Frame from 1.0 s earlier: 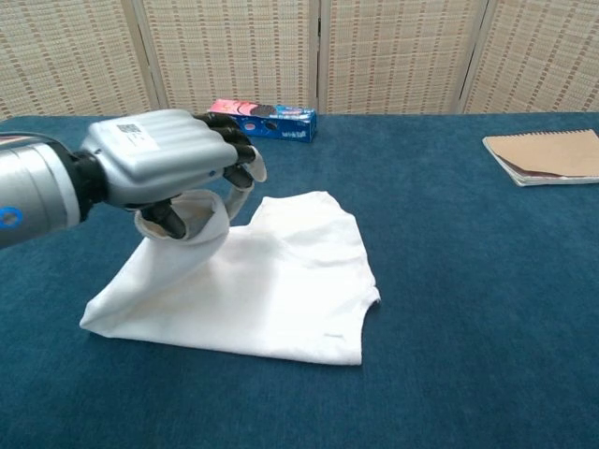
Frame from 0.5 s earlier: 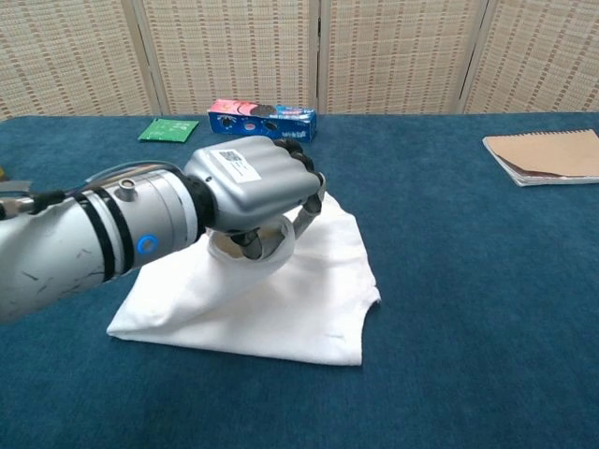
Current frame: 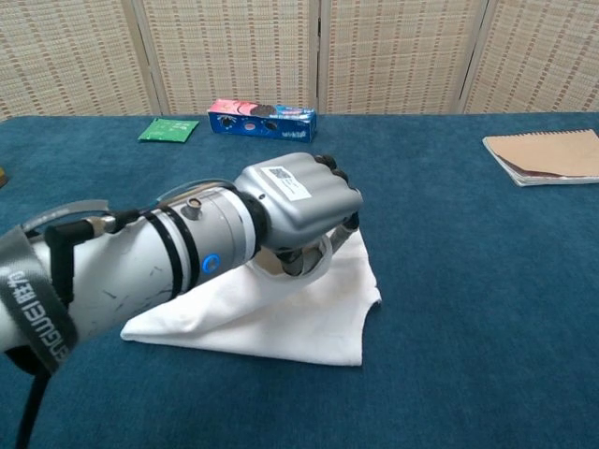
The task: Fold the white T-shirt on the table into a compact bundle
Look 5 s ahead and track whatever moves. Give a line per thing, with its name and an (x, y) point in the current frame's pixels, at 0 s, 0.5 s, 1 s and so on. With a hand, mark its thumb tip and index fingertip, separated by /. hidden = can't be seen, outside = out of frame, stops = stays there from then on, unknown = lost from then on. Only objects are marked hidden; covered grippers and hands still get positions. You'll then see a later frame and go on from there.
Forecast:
left robot hand: (315, 257)/(328, 251) (325, 272)/(370, 227) (329, 261)/(396, 181) (316, 234)/(355, 159) (304, 259)/(293, 221) (323, 327)/(308, 293) (307, 310)/(296, 281) (194, 265)/(230, 195) (159, 286)/(214, 193) (120, 270)/(169, 170) (55, 238)/(94, 127)

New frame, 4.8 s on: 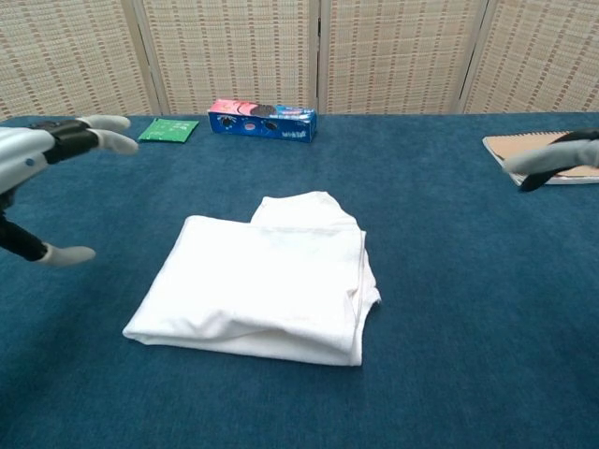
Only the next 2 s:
left robot hand: (93, 254)/(136, 149) (14, 222)/(48, 105) (0, 221)/(29, 102) stops
right robot hand: (597, 206)/(505, 166) (411, 295)/(322, 286) (342, 322)/(284, 339) (368, 322)/(311, 338) (387, 308)/(326, 319)

